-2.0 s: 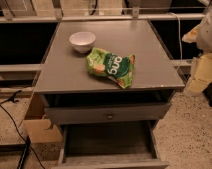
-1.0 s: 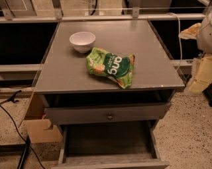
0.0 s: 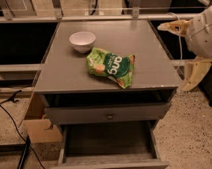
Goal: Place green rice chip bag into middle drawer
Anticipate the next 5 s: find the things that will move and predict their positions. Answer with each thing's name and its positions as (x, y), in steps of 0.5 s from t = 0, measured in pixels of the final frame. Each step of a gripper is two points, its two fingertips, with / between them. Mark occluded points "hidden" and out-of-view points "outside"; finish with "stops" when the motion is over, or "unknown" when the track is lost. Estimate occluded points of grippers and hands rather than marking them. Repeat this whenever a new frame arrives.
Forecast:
green rice chip bag: (111, 67) (111, 67) (111, 67) (111, 67) (111, 67) (111, 67) (111, 67) (111, 67) (111, 66) (111, 64) (108, 62)
robot gripper: (158, 28)/(178, 91) (155, 28)/(179, 90) (148, 27)/(178, 84) (135, 30)/(166, 82) (127, 33)/(159, 81) (122, 35)/(153, 82) (114, 36)/(145, 81) (104, 38)/(134, 78) (98, 41)/(130, 77) (96, 46)/(129, 77) (97, 52)/(126, 76)

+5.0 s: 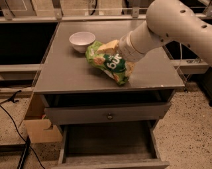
green rice chip bag: (108, 62) (103, 59) (101, 58) (101, 58) (101, 58) (104, 57) (102, 58) stops
robot gripper: (97, 52)/(126, 76) (104, 60)/(115, 69) (107, 63)/(111, 67) (107, 63)/(110, 66) (107, 63)/(110, 66) (100, 57)/(118, 72) (94, 47)/(130, 77) (94, 45)/(131, 76) (96, 43)/(131, 74) (98, 40)/(132, 73) (100, 38)/(131, 73)

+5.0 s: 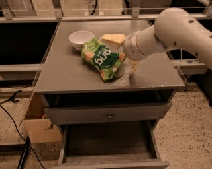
green rice chip bag: (102, 58) (102, 58) (102, 58) (102, 58) (102, 58) (102, 58) (102, 58) (102, 58) (102, 58) (99, 57) (95, 56)
robot gripper: (100, 38)/(131, 73) (103, 37)/(129, 74) (106, 34)/(128, 73) (108, 31)/(129, 73) (110, 30)/(127, 73) (111, 30)/(125, 73) (110, 30)/(122, 72) (108, 30)/(120, 71) (104, 29)/(117, 70) (103, 36)/(113, 66) (102, 42)/(109, 62)

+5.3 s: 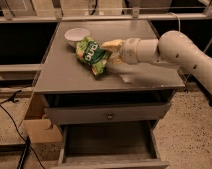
green rice chip bag: (93, 55) (93, 55) (92, 51) (93, 50) (101, 53) (108, 58) (111, 61) (115, 65) (117, 78) (118, 96) (125, 109)
robot gripper: (101, 47)/(106, 60) (102, 49)/(106, 58) (102, 46)/(106, 55) (103, 43)/(108, 53) (112, 46)/(116, 56) (120, 51)/(125, 60) (124, 54)/(129, 63) (129, 57)/(135, 67) (132, 71)/(137, 80) (132, 88)/(138, 97) (139, 103)/(144, 110)

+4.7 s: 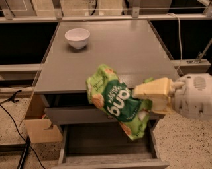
green rice chip bag: (118, 101) (129, 113) (139, 124) (139, 130) (138, 136) (137, 142) (134, 146) (130, 148) (129, 147) (127, 147) (125, 145)
robot gripper: (132, 94)/(138, 102) (142, 107)/(147, 114) (151, 119)/(156, 125) (151, 125)/(155, 131) (149, 131)/(153, 136) (148, 137)/(152, 142) (145, 142)/(149, 146) (139, 146)/(143, 151) (138, 145)/(142, 150) (135, 145)/(139, 150) (133, 143)/(137, 148)

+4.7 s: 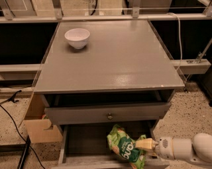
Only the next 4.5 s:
green rice chip bag: (127, 147) (124, 144) (121, 142) (118, 140) (112, 138) (113, 138) (112, 137) (110, 135) (109, 134) (109, 134)
robot gripper: (134, 145)/(138, 150) (132, 142)/(136, 147) (129, 139)/(133, 144) (124, 137)/(128, 141) (118, 136)/(122, 140) (118, 136)/(122, 140) (118, 135)/(122, 139) (116, 132)/(119, 136) (114, 131)/(117, 135) (114, 131)/(117, 135)

